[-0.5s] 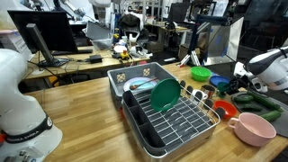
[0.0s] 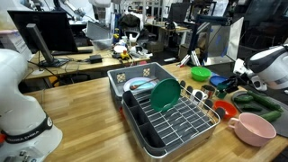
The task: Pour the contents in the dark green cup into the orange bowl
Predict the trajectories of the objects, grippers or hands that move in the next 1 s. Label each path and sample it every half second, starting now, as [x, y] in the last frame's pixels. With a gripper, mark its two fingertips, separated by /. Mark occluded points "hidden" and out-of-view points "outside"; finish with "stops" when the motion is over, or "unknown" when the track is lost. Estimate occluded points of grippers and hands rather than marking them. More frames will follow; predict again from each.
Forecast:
black robot gripper: [219, 85]/[221, 91] [233, 81]/[233, 91] [244, 77]/[242, 88]

